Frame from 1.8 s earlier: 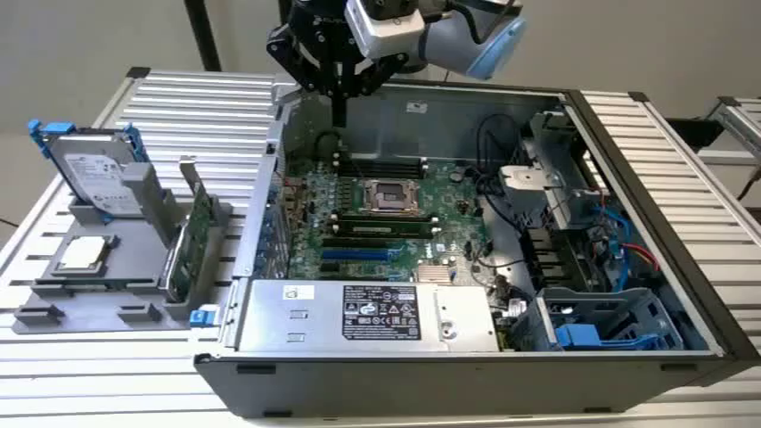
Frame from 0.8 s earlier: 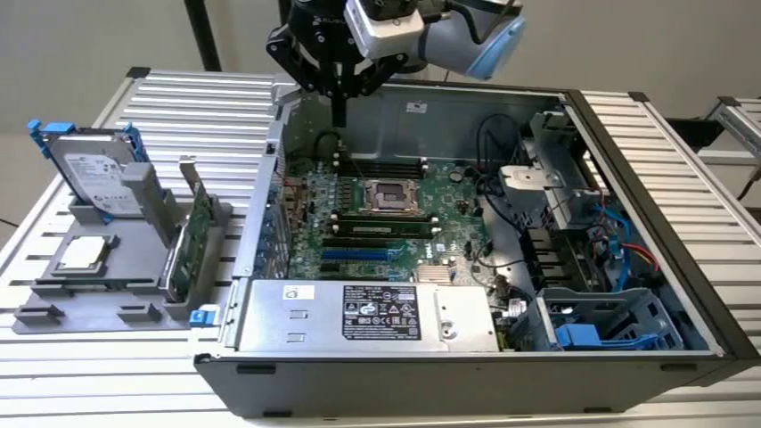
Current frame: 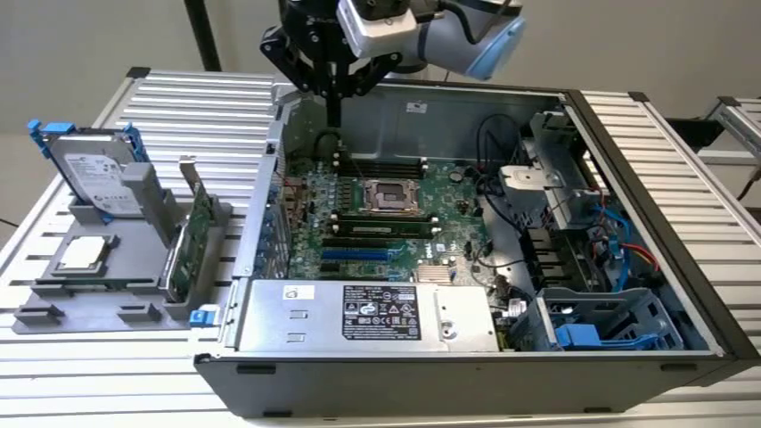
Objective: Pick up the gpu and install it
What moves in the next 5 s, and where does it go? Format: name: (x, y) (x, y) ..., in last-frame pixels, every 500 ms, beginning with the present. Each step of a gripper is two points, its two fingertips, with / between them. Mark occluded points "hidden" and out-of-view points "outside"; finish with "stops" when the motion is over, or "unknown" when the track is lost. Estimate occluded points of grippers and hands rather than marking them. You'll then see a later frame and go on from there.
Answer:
gripper: (339, 120)/(339, 120) (331, 120)/(331, 120) (323, 120)/(323, 120) (311, 119)/(311, 119) (299, 119)/(299, 119) (287, 119)/(287, 119) (277, 118)/(277, 118) (267, 118)/(267, 118) (257, 118)/(257, 118) (248, 118)/(248, 118) (238, 118)/(238, 118)

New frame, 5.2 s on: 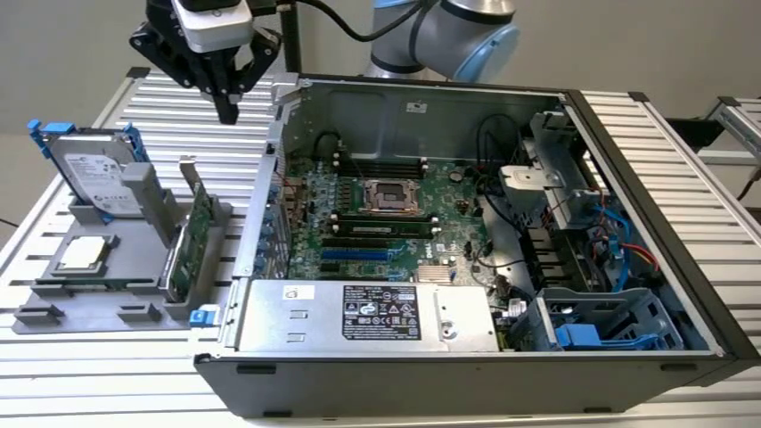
gripper: (234, 118)/(234, 118) (225, 118)/(225, 118) (215, 117)/(215, 117) (207, 117)/(207, 117) (199, 117)/(199, 117) (191, 117)/(191, 117) (183, 117)/(183, 117) (175, 117)/(175, 117) (167, 117)/(167, 117) (160, 117)/(160, 117) (159, 119)/(158, 119)

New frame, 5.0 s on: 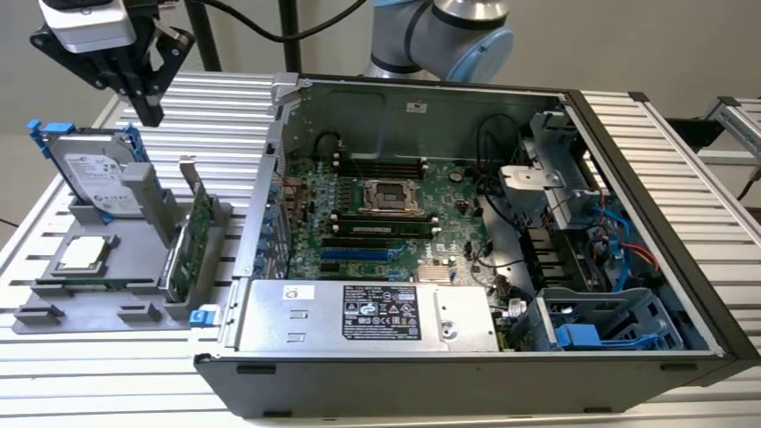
gripper: (159, 119)/(158, 119) (157, 122)/(157, 122) (156, 125)/(156, 125) (155, 126)/(155, 126) (154, 128)/(154, 128) (153, 130)/(153, 130) (152, 132)/(152, 132) (152, 133)/(152, 133) (150, 136)/(150, 136) (148, 140)/(148, 140) (146, 145)/(146, 145)

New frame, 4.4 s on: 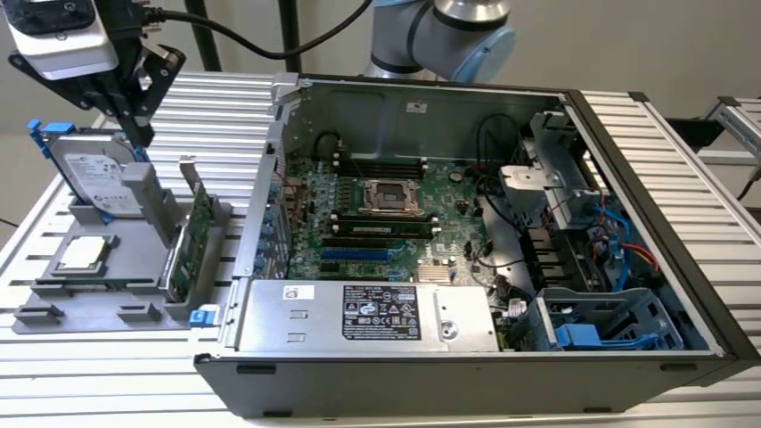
gripper: (149, 139)/(149, 139) (147, 144)/(147, 144) (145, 148)/(145, 148) (143, 153)/(143, 153) (141, 157)/(141, 157) (139, 160)/(139, 160) (139, 161)/(139, 161) (139, 161)/(139, 161) (181, 153)/(84, 148) stops

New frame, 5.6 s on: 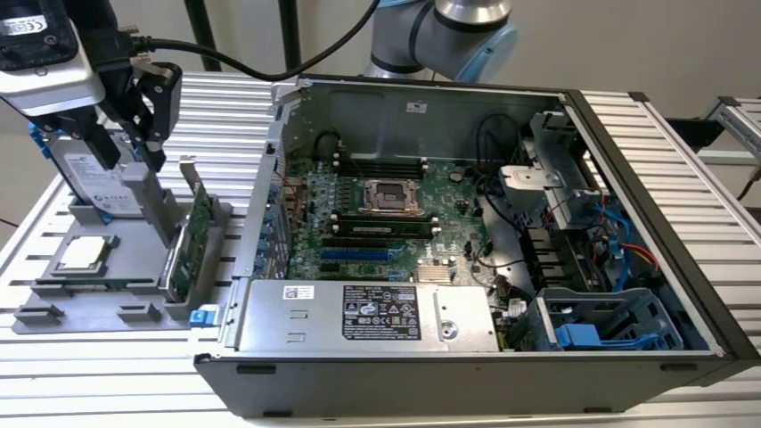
gripper: (182, 156)/(86, 151) (182, 156)/(86, 151) (183, 158)/(87, 153) (184, 159)/(88, 154) (184, 159)/(88, 155) (184, 161)/(90, 156) (185, 163)/(91, 158) (187, 166)/(93, 161) (188, 169)/(95, 164) (189, 172)/(97, 168) (190, 175)/(99, 170)

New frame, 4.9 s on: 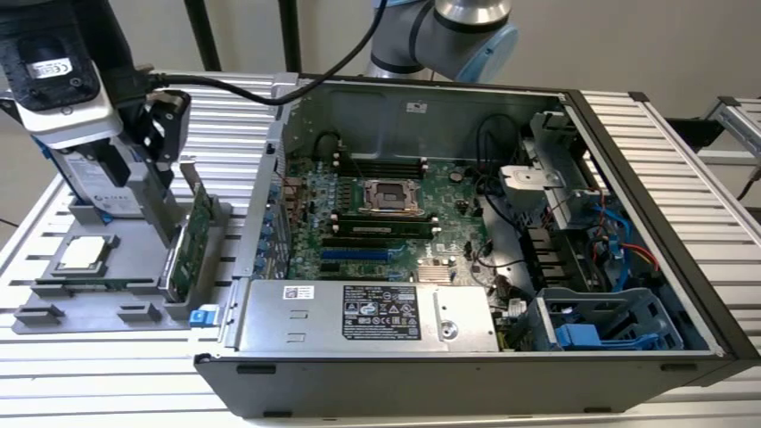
gripper: (190, 174)/(99, 170) (191, 177)/(100, 172) (191, 179)/(101, 174) (192, 182)/(102, 177) (193, 184)/(103, 179) (193, 187)/(104, 181) (194, 189)/(105, 184) (194, 191)/(107, 186) (195, 193)/(108, 188) stops

